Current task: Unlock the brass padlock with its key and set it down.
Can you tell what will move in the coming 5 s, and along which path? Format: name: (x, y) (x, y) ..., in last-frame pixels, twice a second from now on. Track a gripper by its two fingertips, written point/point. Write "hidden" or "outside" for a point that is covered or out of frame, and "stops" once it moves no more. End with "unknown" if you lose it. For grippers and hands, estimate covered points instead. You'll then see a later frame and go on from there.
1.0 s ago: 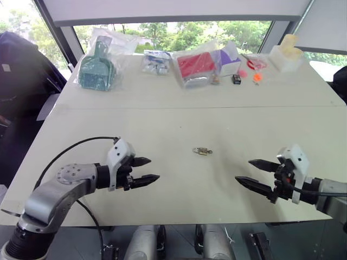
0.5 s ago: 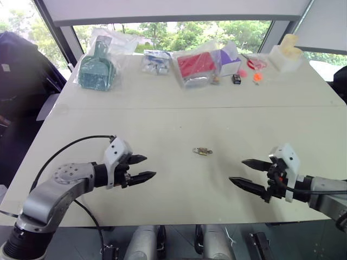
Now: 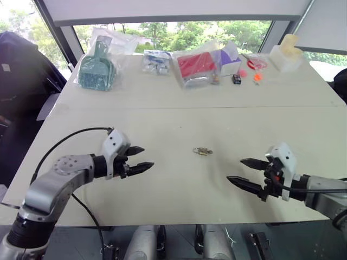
brass padlock: (201, 151) (205, 152) (205, 152) (203, 148) (200, 139) (200, 111) (202, 110) (202, 110) (203, 109) (204, 103) (202, 113)
small key with ring: (209, 152) (214, 153) (214, 153) (212, 149) (209, 140) (209, 109) (212, 107) (213, 107) (214, 107) (214, 100) (213, 112)
left gripper: (145, 149)/(155, 164) (168, 123)/(170, 142) (198, 136)/(199, 153) (209, 142)/(208, 154) (206, 138)/(205, 144) (204, 107)/(205, 115) (208, 105)/(209, 114) (209, 104)/(211, 113) (210, 102)/(211, 113) (211, 96)/(211, 105) (209, 108)/(209, 117)
right gripper: (240, 161)/(226, 177) (244, 152)/(230, 167) (246, 155)/(228, 167) (244, 151)/(224, 161) (234, 142)/(215, 149) (204, 109)/(202, 111) (210, 104)/(208, 106) (214, 101)/(213, 104) (213, 100)/(211, 103) (214, 94)/(213, 99) (213, 99)/(212, 102)

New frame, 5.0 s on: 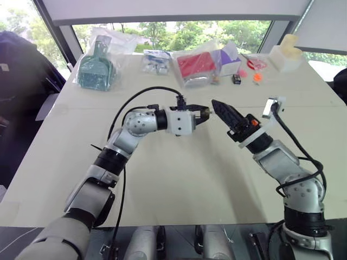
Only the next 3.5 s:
brass padlock: (202, 113) (203, 115) (205, 118) (205, 119) (204, 119) (198, 121) (198, 122) (198, 132)
small key with ring: (213, 112) (214, 114) (216, 116) (217, 116) (215, 117) (210, 119) (210, 121) (209, 132)
left gripper: (209, 108)/(209, 117) (211, 107)/(210, 120) (212, 107)/(211, 125) (198, 105)/(203, 124) (196, 104)/(202, 122) (197, 102)/(201, 120) (193, 104)/(197, 122) (177, 120)/(183, 136)
right gripper: (213, 99)/(212, 102) (209, 110)/(208, 112) (208, 114)/(207, 117) (208, 115)/(207, 118) (207, 116)/(206, 119) (201, 118)/(200, 121) (201, 120)/(200, 123) (202, 132)/(201, 134)

